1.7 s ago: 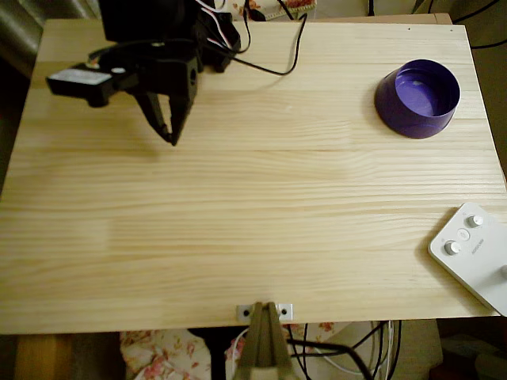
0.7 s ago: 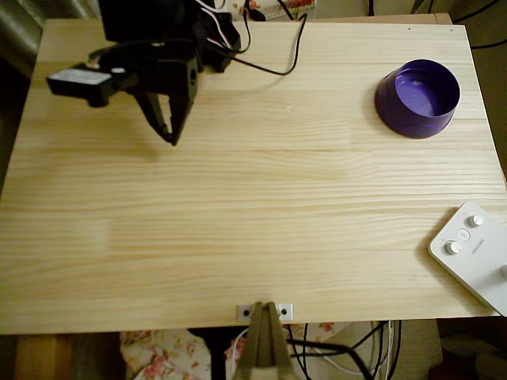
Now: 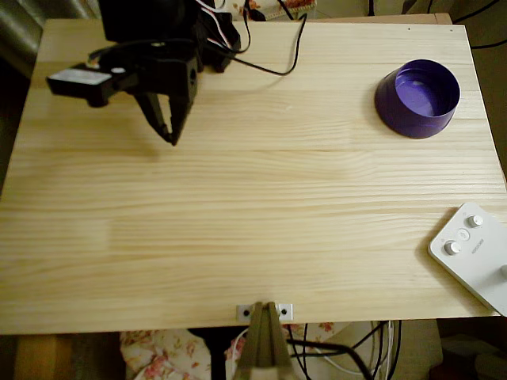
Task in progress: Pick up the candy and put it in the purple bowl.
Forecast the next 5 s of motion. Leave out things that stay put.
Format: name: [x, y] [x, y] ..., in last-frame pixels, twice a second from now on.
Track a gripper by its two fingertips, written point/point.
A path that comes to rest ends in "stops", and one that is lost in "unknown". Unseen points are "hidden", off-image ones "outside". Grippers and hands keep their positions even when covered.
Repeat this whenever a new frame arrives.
wrapped candy: hidden hidden hidden [354, 101] [354, 101] [354, 101] [354, 101] [354, 101] [354, 101] [325, 140] [296, 179]

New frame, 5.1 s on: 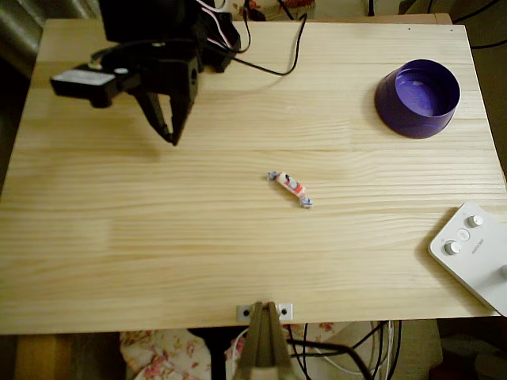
gripper: [175, 144]/[175, 144] [175, 144]/[175, 144] [177, 145]/[177, 145] [180, 145]/[180, 145] [179, 145]/[179, 145] [184, 141]/[184, 141] [190, 130]/[190, 130] [205, 117]/[205, 117] [269, 145]/[269, 145] [287, 175]/[278, 182] [297, 170]/[281, 185]

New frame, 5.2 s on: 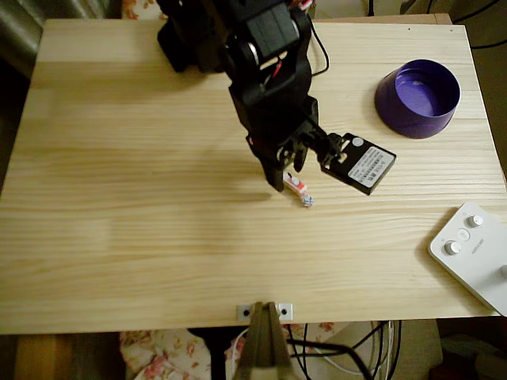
wrapped candy: [292, 185] [326, 145] [361, 104] [397, 70] [443, 61] [428, 75] [421, 84] stops
gripper: [298, 174]/[282, 189] [299, 180]/[293, 186] [308, 159]/[302, 166] [395, 67]/[393, 76] [440, 62]/[439, 70] [435, 65]/[435, 74] [431, 78]/[431, 81] [301, 177]/[301, 177] [190, 168]/[190, 168] [183, 149]/[183, 149] [186, 150]/[186, 150]

